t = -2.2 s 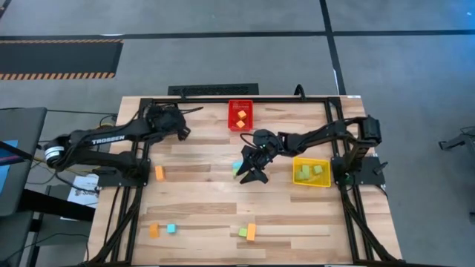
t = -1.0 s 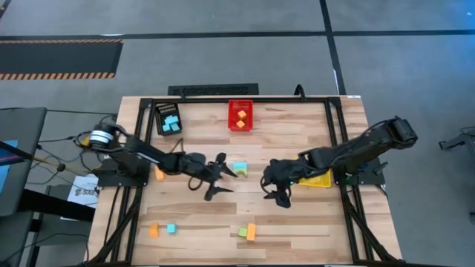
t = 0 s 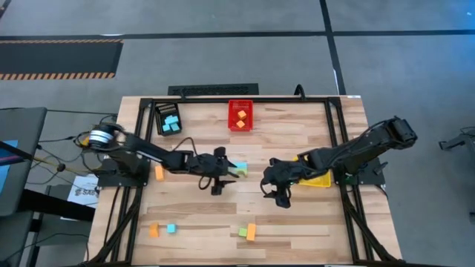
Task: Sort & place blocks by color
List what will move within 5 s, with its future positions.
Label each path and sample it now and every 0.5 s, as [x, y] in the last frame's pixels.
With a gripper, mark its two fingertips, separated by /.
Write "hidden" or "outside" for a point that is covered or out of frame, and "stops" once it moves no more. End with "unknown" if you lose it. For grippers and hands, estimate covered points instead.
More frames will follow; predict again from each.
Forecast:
orange rectangular block: [160, 173] [160, 173] [160, 173] [160, 173] [160, 173] [160, 174] [160, 175] [163, 174] [174, 175] [208, 146] [230, 127]
robot's left gripper: [237, 167]/[236, 180] [196, 163]/[204, 172] [165, 164]/[176, 170] [157, 166]/[168, 172] [177, 167]/[187, 173] [159, 169]/[170, 174] [156, 171]/[168, 175] [158, 172]/[169, 177] [175, 170]/[182, 174] [195, 162]/[198, 166] [234, 109]/[238, 111]
robot's right gripper: [264, 197]/[263, 185] [263, 195]/[261, 182] [264, 195]/[263, 182] [264, 195]/[262, 182] [257, 186]/[256, 173] [253, 178]/[252, 165] [255, 178]/[253, 166] [258, 176]/[255, 163] [266, 177]/[264, 165] [274, 179]/[274, 167] [281, 181]/[283, 167]

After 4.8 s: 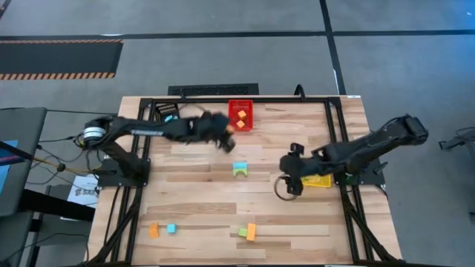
orange rectangular block: [229, 129] [232, 124] [235, 119] stops
robot's left gripper: [228, 129]/[231, 132] [237, 103]/[240, 105] [232, 103]/[242, 106] [221, 102]/[231, 113] [202, 148]/[206, 161] [184, 194]/[184, 206] [177, 222]/[174, 236] [176, 221]/[174, 235] [193, 215]/[191, 229] stops
robot's right gripper: [279, 177]/[281, 164] [282, 184]/[284, 170] [283, 184]/[285, 170] [283, 184]/[285, 171] [270, 183]/[273, 170] [250, 206]/[251, 192] [237, 223]/[237, 208] [238, 225]/[238, 210] [243, 237]/[245, 222] stops

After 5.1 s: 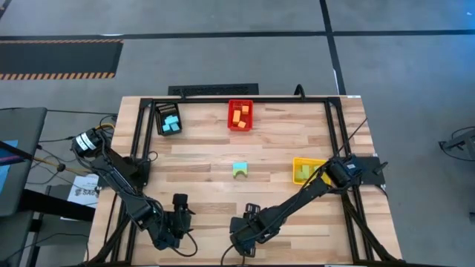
robot's left gripper: [196, 214]/[194, 228] [195, 214]/[193, 228] [196, 211]/[194, 225] [195, 212]/[194, 226] [195, 212]/[194, 225] [197, 210]/[196, 223] [208, 176]/[211, 190] [235, 168]/[236, 181] [239, 162]/[241, 174] [241, 167]/[243, 178] [242, 167]/[243, 178]
robot's right gripper: [243, 239]/[245, 225] [237, 234]/[238, 228] [286, 183]/[289, 178] [312, 172]/[316, 168] [313, 176]/[322, 168] [306, 182]/[315, 173] [296, 190]/[302, 180] [290, 196]/[295, 185] [293, 203]/[296, 191] stops

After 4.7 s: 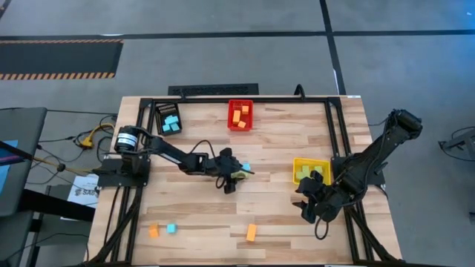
green arch block: [240, 174] [240, 174] [240, 174] [241, 174] [252, 174] [278, 174] [299, 173] [302, 169] stops
robot's left gripper: [242, 167]/[244, 179] [242, 166]/[242, 178] [236, 171]/[237, 182] [237, 172]/[238, 179] [242, 174]/[242, 179] [278, 173]/[278, 178] [303, 173]/[303, 178] [303, 162]/[304, 168] [299, 157]/[299, 172] [240, 142]/[241, 158] [220, 167]/[221, 184]
robot's right gripper: [293, 204]/[296, 192] [293, 204]/[296, 192] [292, 204]/[296, 191] [292, 203]/[295, 191] [289, 208]/[291, 196] [283, 207]/[284, 191] [288, 212]/[287, 195] [292, 206]/[290, 190] [294, 203]/[292, 186] [294, 201]/[292, 184] [262, 207]/[262, 192]

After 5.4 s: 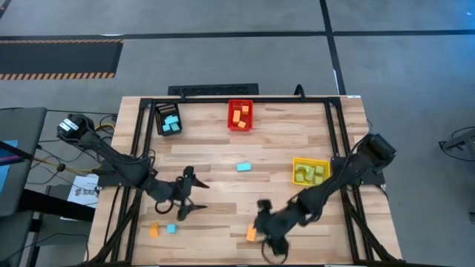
long orange block: [251, 232] hidden hidden hidden hidden hidden hidden hidden [245, 116] stops
robot's left gripper: [210, 188]/[208, 205] [210, 186]/[209, 204] [210, 186]/[208, 204] [210, 186]/[208, 204] [207, 189]/[205, 207] [202, 188]/[202, 205] [204, 188]/[202, 205] [204, 188]/[202, 206] [203, 194]/[200, 211] [181, 210]/[180, 226] [162, 231]/[161, 245]
robot's right gripper: [257, 240]/[253, 224] [258, 243]/[248, 231] [258, 238]/[247, 229] [256, 238]/[246, 230] [249, 227]/[245, 222] [229, 143]/[230, 137] [240, 113]/[243, 110] [239, 114]/[246, 111] [241, 110]/[250, 104] [264, 126]/[272, 115] [278, 142]/[287, 132]

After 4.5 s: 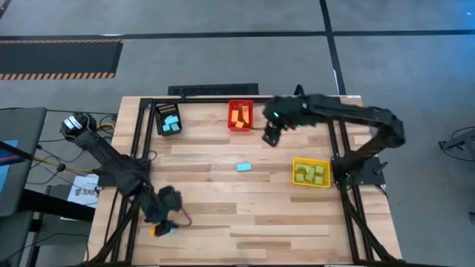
rounded orange block: [154, 230] hidden hidden hidden hidden hidden hidden hidden [169, 219] [203, 162] [230, 116]
robot's left gripper: [181, 210]/[180, 226] [162, 231]/[161, 245] [155, 221]/[155, 236] [152, 227]/[163, 236] [148, 229]/[161, 233] [146, 231]/[159, 233] [150, 229]/[163, 231] [154, 229]/[166, 231] [163, 221]/[167, 223] [183, 162]/[187, 164] [230, 111]/[233, 113]
robot's right gripper: [264, 126]/[272, 115] [278, 142]/[287, 132] [277, 149]/[285, 138] [275, 148]/[283, 138] [275, 153]/[281, 141] [277, 159]/[280, 146] [277, 159]/[279, 145] [278, 161]/[281, 147] [281, 161]/[283, 147] [289, 155]/[293, 142] [294, 145]/[301, 134]

